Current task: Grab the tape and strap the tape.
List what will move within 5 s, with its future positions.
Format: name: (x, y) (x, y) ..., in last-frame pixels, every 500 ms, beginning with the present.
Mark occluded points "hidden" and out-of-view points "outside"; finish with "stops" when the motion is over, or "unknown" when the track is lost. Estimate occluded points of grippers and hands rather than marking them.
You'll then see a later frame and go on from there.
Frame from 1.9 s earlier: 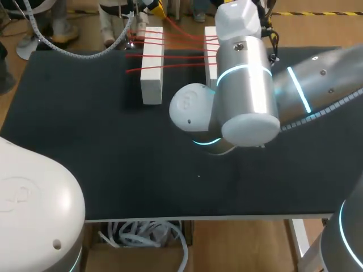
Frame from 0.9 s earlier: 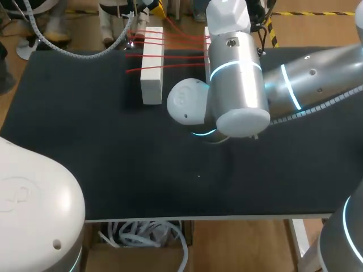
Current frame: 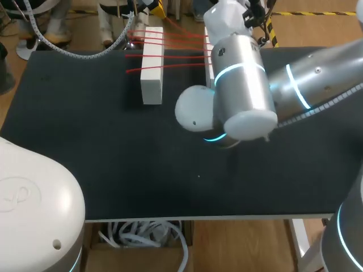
red cable tie: (206, 27) (209, 25) (207, 23) (205, 22) (204, 21) (204, 21) (203, 22) (200, 20) (197, 19) (196, 17) (196, 15)
robot's right gripper: outside outside outside outside outside outside (206, 3) (202, 7) (193, 4) (189, 3) outside

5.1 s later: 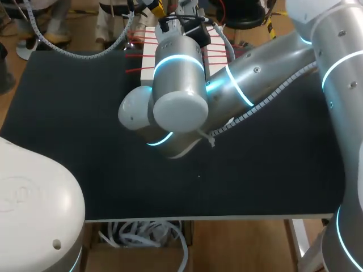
red cable tie: (196, 15) (195, 15) (194, 16) (192, 17) (191, 18) (189, 19) (187, 19) (186, 20) (186, 17) (187, 12) (182, 13)
robot's right gripper: outside outside (183, 1) (180, 2) (178, 4) (175, 5) (171, 7) (168, 10) (170, 5) (188, 4) outside

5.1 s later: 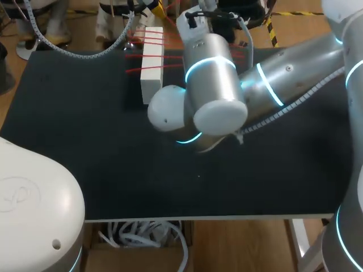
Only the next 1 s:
red cable tie: (180, 14) (178, 17) (149, 60)
robot's left gripper: (162, 11) (157, 26) (119, 64)

